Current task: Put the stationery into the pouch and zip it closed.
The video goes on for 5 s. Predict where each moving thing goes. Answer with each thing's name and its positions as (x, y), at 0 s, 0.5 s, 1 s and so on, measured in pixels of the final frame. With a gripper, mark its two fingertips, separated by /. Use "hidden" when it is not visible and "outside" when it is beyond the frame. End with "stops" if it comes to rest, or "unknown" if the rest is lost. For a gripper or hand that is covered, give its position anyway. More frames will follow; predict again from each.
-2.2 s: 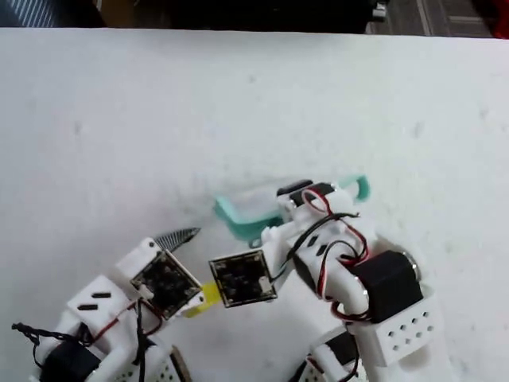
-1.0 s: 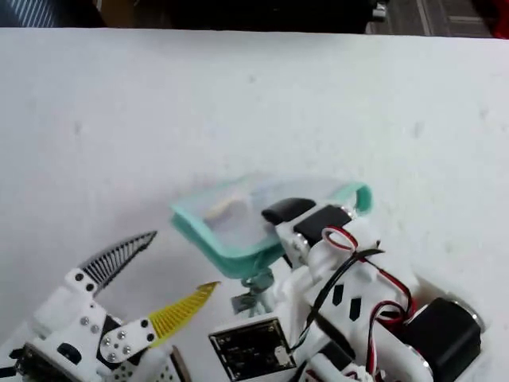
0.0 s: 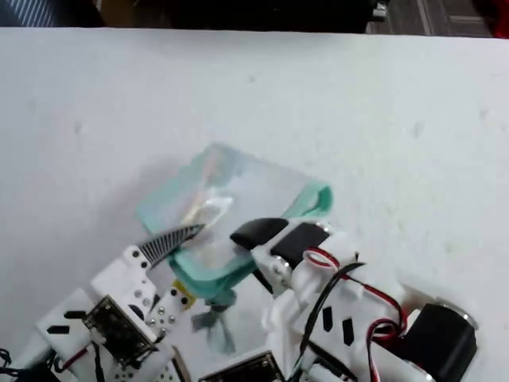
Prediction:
translucent zip pouch with teal trim: (232, 213) (226, 186) (220, 158) (218, 156) (216, 159) (216, 159) (215, 158) (214, 158) (212, 157) (213, 166) (213, 175)
left gripper: (204, 225)/(209, 237) (204, 205)/(212, 210) (203, 184)/(215, 182) (201, 181)/(213, 179) (199, 182)/(210, 181) (199, 182)/(210, 181) (197, 182)/(208, 181) (195, 182)/(206, 182) (193, 182)/(204, 182) (197, 184)/(211, 190) (200, 185)/(217, 197)
right gripper: (229, 245)/(231, 236) (223, 210)/(239, 179) (217, 176)/(247, 121) (222, 182)/(245, 143) (227, 192)/(245, 171) (220, 175)/(254, 145) (215, 169)/(249, 141) (211, 165)/(240, 143) (206, 162)/(231, 146) (208, 166)/(227, 148) (210, 170)/(223, 150)

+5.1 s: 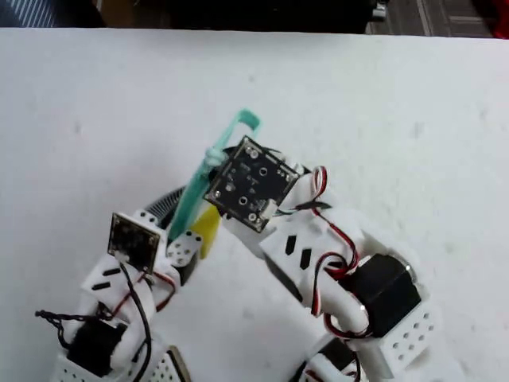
translucent zip pouch with teal trim: (213, 177) (212, 161) (210, 183) (205, 186) (205, 189) (206, 197) (207, 209) (208, 216) (210, 216) (212, 216) (215, 215)
left gripper: (200, 185)/(218, 199) (197, 178)/(212, 185) (203, 195)/(223, 213) (192, 198)/(209, 204) (189, 199)/(205, 199) (188, 203)/(212, 207) (185, 207)/(219, 220) (185, 209)/(222, 225) (189, 208)/(217, 220) (193, 206)/(212, 214) (196, 205)/(209, 211)
right gripper: (211, 170)/(222, 150) (214, 166)/(223, 153) (213, 175)/(224, 161) (205, 159)/(215, 147) (213, 139)/(220, 130) (218, 140)/(227, 129) (218, 149)/(229, 135) (218, 151)/(231, 135) (221, 143)/(234, 127) (223, 136)/(237, 119) (229, 119)/(238, 108)

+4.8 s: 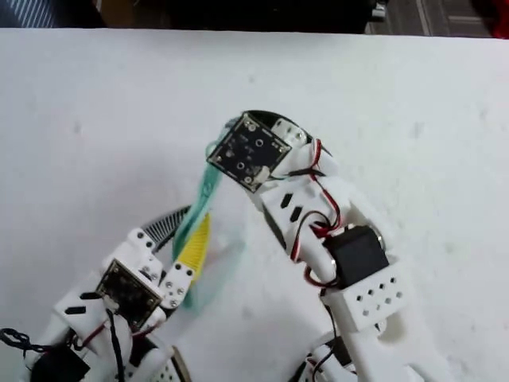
translucent zip pouch with teal trim: (214, 216) (216, 209) (217, 206) (216, 203) (214, 200) (205, 188) (195, 174) (189, 168) (201, 167) (199, 171) (201, 168)
left gripper: (196, 205)/(209, 211) (198, 206)/(210, 214) (198, 206)/(211, 214) (194, 198)/(208, 204) (189, 190)/(204, 193) (184, 181)/(197, 184) (178, 172)/(190, 175) (175, 168)/(187, 171) (187, 173)/(198, 180) (192, 180)/(205, 188) (197, 180)/(209, 189)
right gripper: (225, 131)/(239, 114) (246, 101)/(252, 94) (255, 90)/(261, 84) (266, 93)/(272, 87) (279, 98)/(285, 93) (274, 103)/(280, 97) (265, 108)/(271, 102) (237, 136)/(253, 115) (234, 126)/(252, 122) (178, 138)/(229, 129) (179, 141)/(223, 131)

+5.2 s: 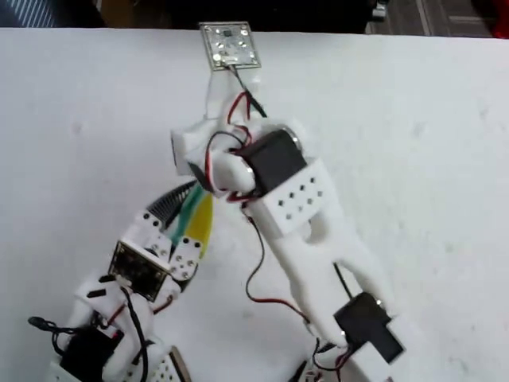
translucent zip pouch with teal trim: (204, 166) (204, 158) (199, 145) (218, 155) (237, 164) (250, 173) (252, 179) (254, 185) stops
left gripper: (199, 180)/(211, 189) (198, 187)/(215, 198) (197, 202)/(229, 220) (172, 187)/(205, 198) (148, 172)/(181, 175) (136, 162)/(165, 161) (143, 160)/(161, 160) (150, 158)/(157, 158) (177, 131)/(186, 131) (141, 108)/(150, 108) (90, 96)/(98, 96)
right gripper: (188, 140)/(223, 131) (197, 135)/(214, 129) (196, 118)/(205, 115) (237, 128)/(246, 126) (278, 137)/(286, 137) (304, 147)/(311, 147) (305, 156)/(314, 156) (306, 166)/(317, 166) (317, 168)/(329, 167) (335, 155)/(346, 153) (352, 136)/(360, 135)

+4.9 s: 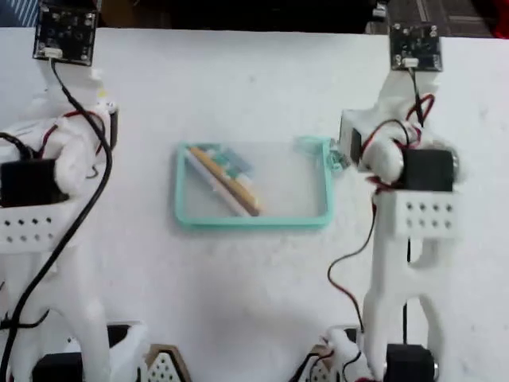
left gripper: (94, 90)/(102, 90) (76, 119)/(83, 120) (15, 220)/(20, 222) (34, 273)/(39, 275) (47, 255)/(52, 255) (82, 198)/(87, 201) (114, 184)/(119, 185) (139, 195)/(144, 196) (144, 212)/(150, 212) (146, 245)/(151, 247) (146, 254)/(151, 256)
right gripper: (352, 140)/(361, 138) (350, 121)/(357, 120) (388, 201)/(396, 199) (402, 320)/(412, 318) (400, 315)/(410, 313) (393, 293)/(402, 290) (350, 209)/(357, 207) (314, 194)/(320, 191) (295, 200)/(301, 198) (303, 236)/(308, 235) (306, 260)/(312, 258)

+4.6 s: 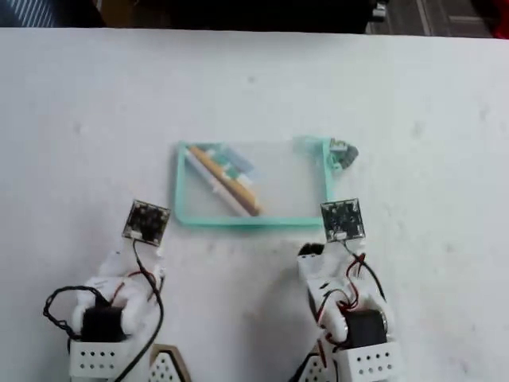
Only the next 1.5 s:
left gripper: (146, 253)/(151, 255) (146, 255)/(151, 256) (130, 254)/(135, 255) (116, 255)/(121, 255)
right gripper: (305, 245)/(311, 244) (306, 264)/(312, 262) stops

